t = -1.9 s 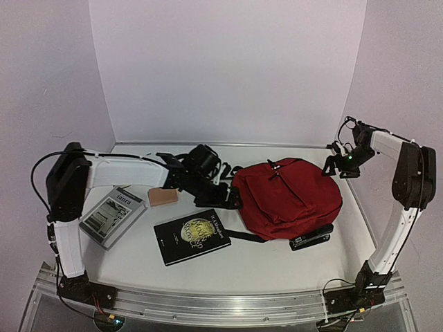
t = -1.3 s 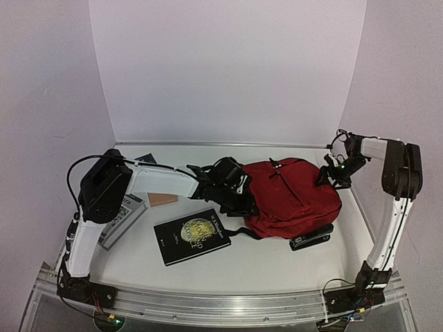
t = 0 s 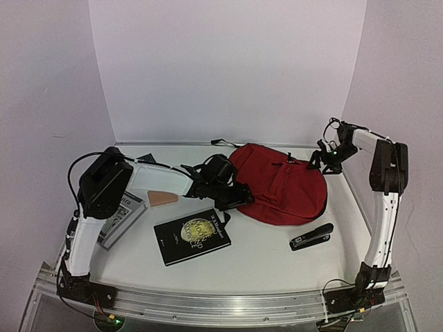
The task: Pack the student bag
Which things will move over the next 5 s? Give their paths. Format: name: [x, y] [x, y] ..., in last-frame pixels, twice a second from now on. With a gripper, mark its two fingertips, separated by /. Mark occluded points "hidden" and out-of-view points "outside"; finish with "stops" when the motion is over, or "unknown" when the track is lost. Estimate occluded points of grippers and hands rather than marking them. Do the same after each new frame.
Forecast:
red backpack: [278, 185] [266, 182] [261, 181] [263, 181] [264, 182] [266, 183] [266, 183] [265, 183] [265, 183] [260, 183] [257, 183]
left gripper: [253, 201]/[249, 190] [239, 179]/[235, 169] [233, 175]/[228, 165] [234, 195]/[231, 184] [232, 196]/[229, 184] [230, 197]/[227, 184] [222, 191]/[218, 180] [222, 172]/[218, 160] [243, 188]/[252, 182] [252, 200]/[263, 196] [259, 208]/[268, 205]
right gripper: [307, 168]/[323, 174] [292, 185]/[310, 190] [289, 179]/[306, 184] [293, 173]/[307, 178] [296, 179]/[309, 184] [298, 185]/[311, 190] [289, 197]/[302, 203] [301, 184]/[314, 191] [305, 189]/[318, 195] [300, 195]/[310, 200] [295, 199]/[303, 202]

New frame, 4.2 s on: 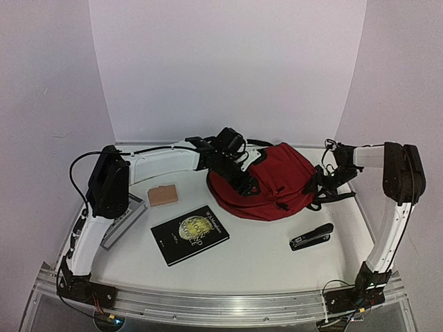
left gripper: [247, 195]/[260, 190] [255, 203]/[265, 200] [262, 211]/[270, 208] [263, 210]/[270, 208] [264, 210]/[270, 208] [264, 209]/[269, 207] [262, 205]/[267, 201] [256, 204]/[261, 199] [252, 203]/[257, 198] [245, 204]/[249, 200] [237, 202]/[241, 198]
right gripper: [302, 192]/[315, 198] [298, 197]/[307, 201] [293, 201]/[300, 203] [293, 201]/[300, 203] [293, 201]/[299, 203] [292, 201]/[298, 203] [291, 201]/[297, 203] [294, 200]/[300, 203] [297, 200]/[302, 203] [300, 199]/[305, 202] [307, 195]/[312, 198]

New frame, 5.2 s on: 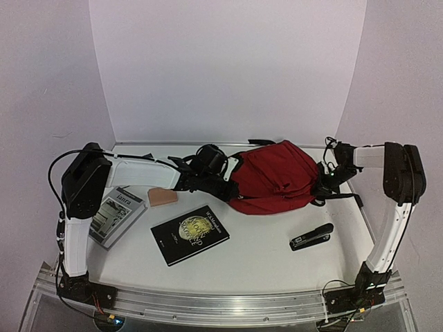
red backpack: [273, 179] [272, 180] [270, 180] [269, 181] [270, 184] [272, 186] [272, 188] [273, 191] [268, 192] stops
left gripper: [235, 199]/[239, 195] [237, 194]/[240, 190] [239, 189]/[242, 185] [240, 186]/[242, 181] [236, 187]/[238, 183] [231, 189]/[233, 184] [229, 190]/[231, 185] [219, 184]/[221, 181] [210, 182]/[211, 179] stops
right gripper: [311, 192]/[316, 195] [290, 194]/[297, 197] [268, 195]/[278, 198] [250, 197]/[262, 199] [253, 194]/[267, 196] [256, 190]/[272, 193] [245, 198]/[260, 201] [251, 207]/[265, 212] [257, 197]/[270, 203] [228, 194]/[246, 196] [227, 203]/[240, 207]

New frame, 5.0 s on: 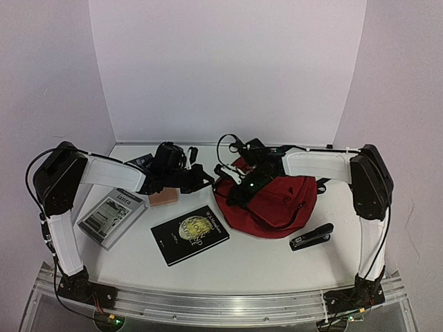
red backpack: [267, 194] [268, 196] [268, 196] [266, 194] [263, 191] [262, 190] stops
left gripper: [213, 183]/[214, 181] [216, 181]/[218, 179] [221, 176]/[223, 173] [223, 171]/[224, 169] [200, 166]/[209, 158] [198, 169]/[210, 160] [210, 198]/[212, 188] [210, 205]/[211, 199] [209, 209]/[211, 207] [205, 204]/[206, 201] [202, 199]/[204, 197]
right gripper: [227, 203]/[240, 207] [238, 211]/[256, 215] [243, 212]/[261, 217] [239, 208]/[256, 213] [225, 204]/[240, 206] [234, 208]/[246, 209] [234, 214]/[248, 213] [238, 210]/[248, 210] [245, 192]/[251, 196] [279, 151]/[284, 155] [279, 166]/[285, 169]

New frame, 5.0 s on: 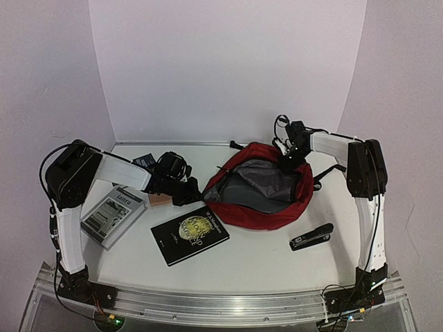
grey ianra book: [112, 217] [112, 217] [112, 217] [112, 217] [112, 217] [112, 217] [113, 216] [116, 215] [122, 214] [135, 232] [147, 237]
left gripper: [202, 199]/[204, 196] [199, 198]/[201, 195] [198, 195]/[201, 190] [183, 167]/[195, 162] [142, 190]/[155, 183] [103, 207]/[121, 189] [88, 212]/[107, 193] [91, 216]/[109, 198] [98, 220]/[114, 204] [112, 226]/[126, 211] [124, 227]/[136, 214]
right gripper: [279, 167]/[284, 170] [277, 153]/[282, 158] [279, 161]/[284, 164] [273, 141]/[281, 147] [262, 151]/[272, 157] [241, 190]/[256, 192] [222, 215]/[240, 213] [205, 214]/[218, 218] [189, 227]/[205, 225] [180, 223]/[188, 226] [176, 217]/[181, 223]

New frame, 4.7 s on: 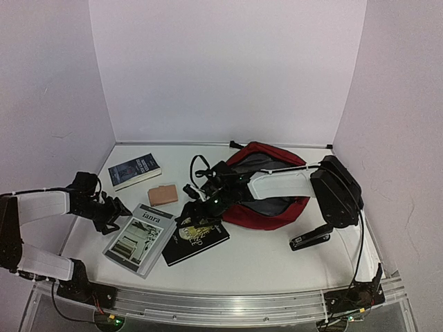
grey ianra book: [141, 240] [152, 234] [163, 229] [169, 225] [168, 223] [169, 216] [167, 188] [166, 158] [168, 136] [174, 131] [194, 153]
left gripper: [119, 228]/[132, 214] [129, 225]/[140, 214] [138, 223]/[148, 214] [139, 228]/[152, 211] [146, 222]/[161, 208] [147, 211]/[158, 198] [148, 184]/[156, 173] [150, 155]/[154, 145] [153, 138]/[158, 126] [157, 133]/[163, 122] [162, 147]/[171, 136]
right gripper: [176, 221]/[180, 227] [176, 214]/[183, 219] [177, 208]/[186, 212] [188, 206]/[196, 210] [184, 215]/[192, 217] [183, 212]/[190, 215] [201, 169]/[211, 176] [216, 128]/[230, 141] [200, 142]/[212, 160] [192, 140]/[205, 154] [215, 161]/[225, 170]

